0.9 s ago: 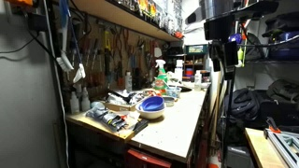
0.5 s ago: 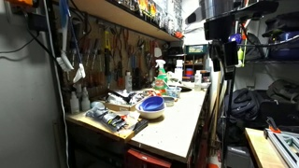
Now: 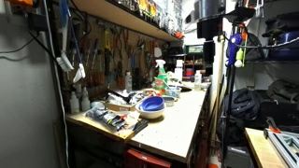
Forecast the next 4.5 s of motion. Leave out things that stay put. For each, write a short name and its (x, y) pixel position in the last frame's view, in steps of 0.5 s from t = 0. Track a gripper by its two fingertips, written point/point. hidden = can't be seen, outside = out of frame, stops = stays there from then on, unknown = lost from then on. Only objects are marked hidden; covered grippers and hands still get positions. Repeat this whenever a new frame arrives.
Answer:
blue plastic cup with handle: (152, 105) (152, 105) (152, 105) (152, 105) (152, 105) (152, 104) (153, 99) (165, 95) (180, 104) (181, 103)
gripper: (209, 69)/(209, 74) (197, 64)/(189, 68) (189, 71)/(175, 76) (174, 87)/(157, 92) (167, 98)/(157, 102) (164, 102)/(163, 103) (163, 94)/(162, 95) (177, 93)/(176, 93) (196, 106)/(195, 106) (191, 104)/(190, 104)

